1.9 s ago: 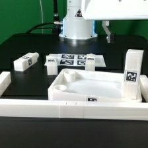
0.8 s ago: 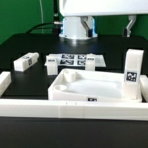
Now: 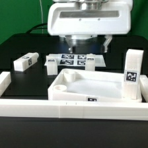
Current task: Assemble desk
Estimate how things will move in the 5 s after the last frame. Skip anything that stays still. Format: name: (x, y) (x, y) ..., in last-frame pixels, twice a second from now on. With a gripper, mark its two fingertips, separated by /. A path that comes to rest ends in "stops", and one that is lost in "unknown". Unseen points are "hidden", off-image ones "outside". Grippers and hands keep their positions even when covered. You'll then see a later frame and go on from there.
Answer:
gripper: (77, 52)/(102, 51) (71, 54)/(96, 53) (75, 60)/(98, 59) (78, 59)/(100, 57) (79, 58)/(101, 59) (78, 58)/(99, 59) (79, 59)/(100, 59) (79, 62)/(99, 62) (81, 64)/(97, 65) (85, 65)/(94, 65) (84, 57)/(93, 57)

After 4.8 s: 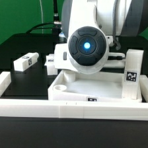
white desk leg: hidden hidden (87, 42) (87, 41) (87, 38) (88, 38) (88, 44) (84, 49) (78, 50) (71, 51) (63, 50)
gripper: (84, 63)/(93, 64) (82, 47)/(92, 47) (81, 46)/(91, 46) (83, 42)/(93, 41) (82, 37)/(94, 37) (81, 30)/(93, 29) (79, 29)/(92, 29) (78, 34)/(91, 33) (74, 32)/(88, 32) (61, 33)/(75, 34) (56, 32)/(71, 32)

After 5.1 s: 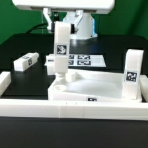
white desk leg: (62, 50) (61, 60) (61, 61) (61, 63) (60, 65) (60, 67) stops
gripper: (56, 32)/(70, 33) (54, 42)/(68, 43) (54, 43)/(68, 43) (55, 46)/(68, 47) (55, 50)/(68, 51) (54, 51)/(67, 52) (47, 51)/(75, 52) (46, 40)/(76, 41) (46, 42)/(76, 43) (42, 49)/(73, 48) (42, 51)/(72, 51)

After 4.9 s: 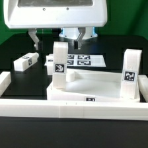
white desk leg: (60, 68) (59, 67) (58, 67) (60, 67) (62, 68) (66, 68) (69, 69) (68, 69) stops
white desk top: (94, 87) (93, 87) (92, 87) (95, 87) (99, 87) (101, 87) (103, 87) stops
white desk leg: (131, 74) (130, 74) (129, 74) (132, 74) (137, 73) (139, 72) (140, 71) stops
gripper: (42, 50)/(73, 49) (43, 52)/(73, 53) (51, 53)/(64, 53) (52, 53)/(65, 53) (55, 53)/(67, 54) (62, 53)/(71, 56) (66, 53)/(70, 56) (63, 52)/(76, 57) (62, 53)/(87, 57) (58, 54)/(88, 55) (56, 56)/(85, 54)

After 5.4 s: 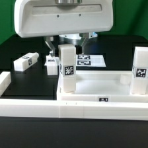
gripper: (55, 56)/(78, 53) (60, 55)/(73, 54) (60, 55)/(73, 55) (62, 55)/(74, 56) (63, 54)/(73, 56) (61, 53)/(77, 58) (57, 54)/(85, 56) (54, 56)/(84, 55) (54, 57)/(81, 54) (52, 58)/(75, 53) (58, 56)/(69, 54)

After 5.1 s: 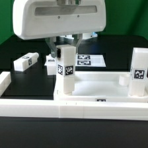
white desk leg: (66, 70) (66, 70) (67, 70) (68, 70) (68, 70) stops
gripper: (58, 56)/(70, 55) (58, 56)/(72, 55) (62, 56)/(74, 57) (65, 55)/(74, 57) (67, 55)/(74, 58) (62, 55)/(85, 60) (59, 56)/(87, 58) (57, 58)/(86, 58) (56, 59)/(83, 57) (61, 59)/(76, 57) (63, 59)/(74, 57)

